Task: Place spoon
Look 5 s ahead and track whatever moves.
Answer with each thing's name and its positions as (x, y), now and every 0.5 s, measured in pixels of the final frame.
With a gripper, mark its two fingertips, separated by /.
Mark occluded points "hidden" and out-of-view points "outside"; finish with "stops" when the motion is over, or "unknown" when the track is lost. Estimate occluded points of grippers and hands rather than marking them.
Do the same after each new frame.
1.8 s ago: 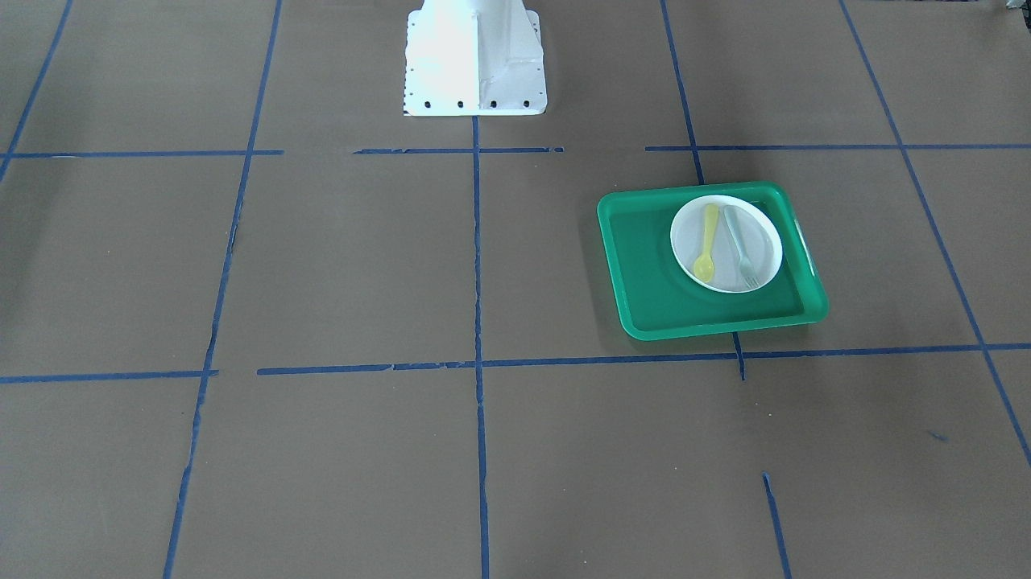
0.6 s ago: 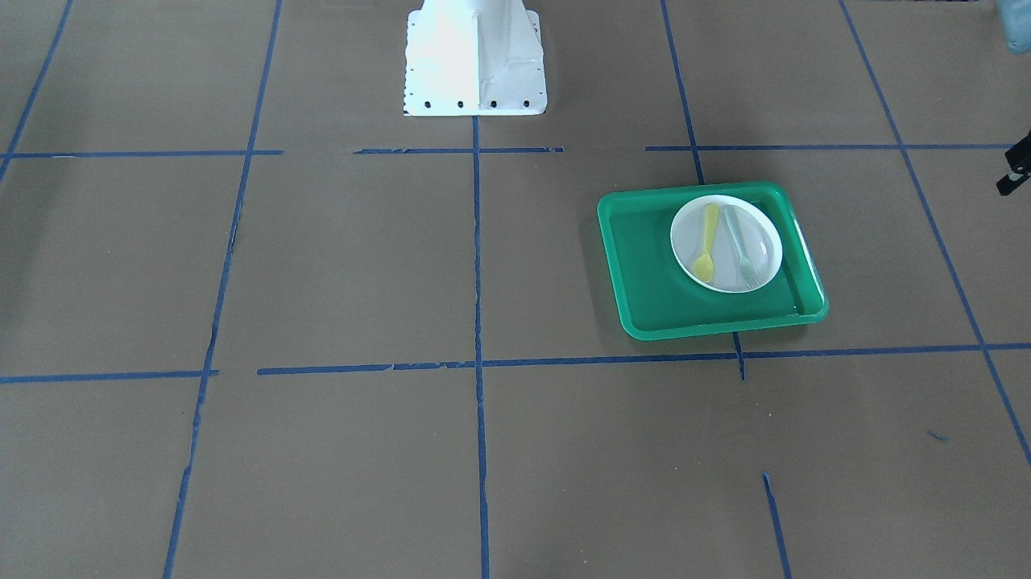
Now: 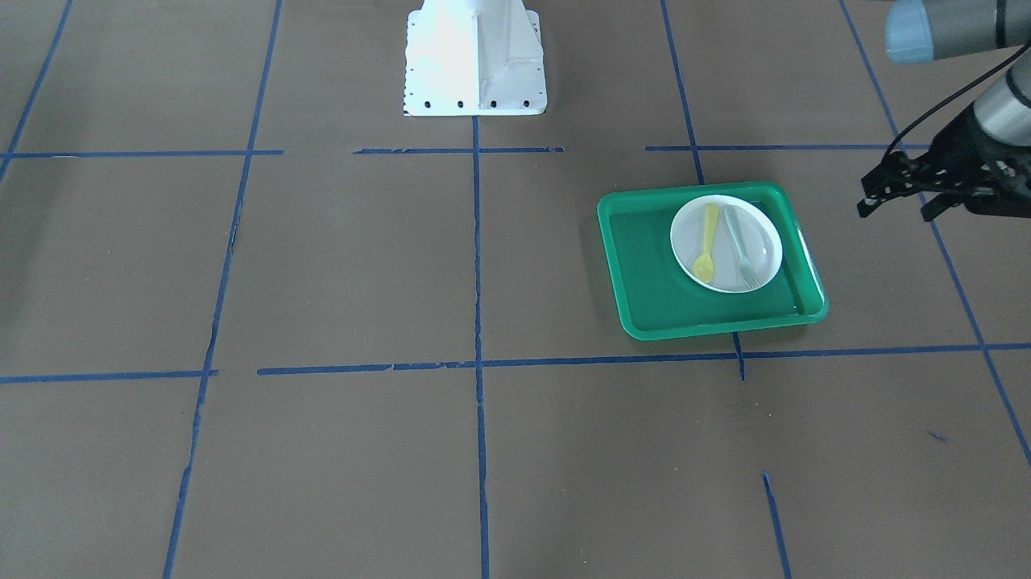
yellow spoon: (707, 244) (707, 244) (707, 244) (707, 244) (707, 244) (707, 244) (707, 244) (709, 246) (722, 240) (736, 233) (721, 235)
robot's left gripper: (910, 221)/(850, 218) (808, 231)/(752, 234) (759, 243)/(708, 246) (737, 243)/(690, 246) (727, 247)/(685, 249) (721, 249)/(684, 250) (718, 250)/(687, 250) (709, 250)/(698, 251) (710, 248)/(701, 248) (736, 236)/(726, 237) (732, 237)/(721, 238)

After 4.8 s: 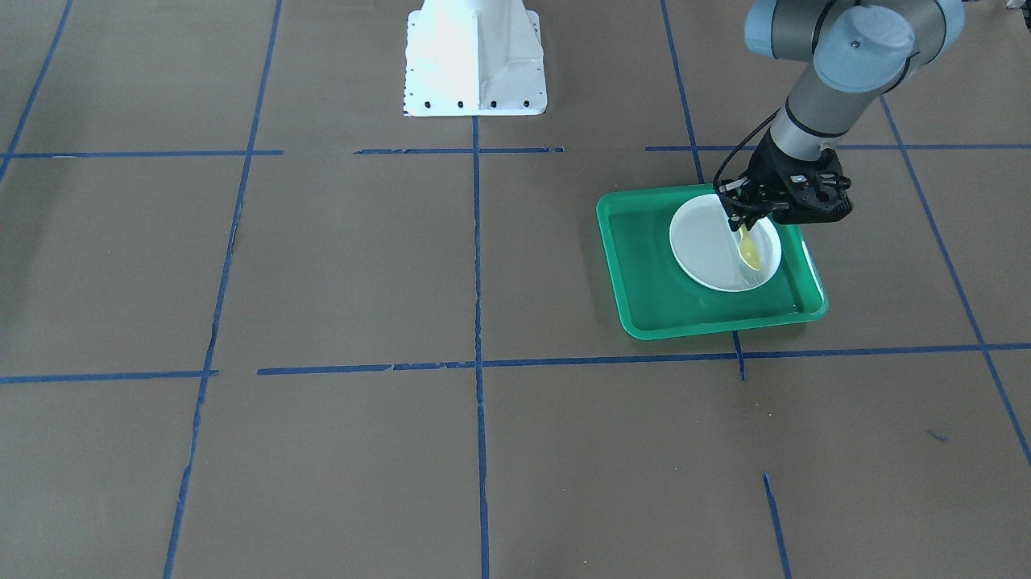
yellow spoon: (743, 230) (697, 240) (654, 250) (647, 255) (640, 260) stops
robot's left gripper: (742, 231)/(733, 231) (698, 247)/(688, 248) (654, 250)/(645, 251) (647, 258)/(637, 259) (654, 251)/(626, 254) (704, 225)/(646, 232) (777, 192)/(714, 195) (943, 208)/(875, 208) outside outside outside

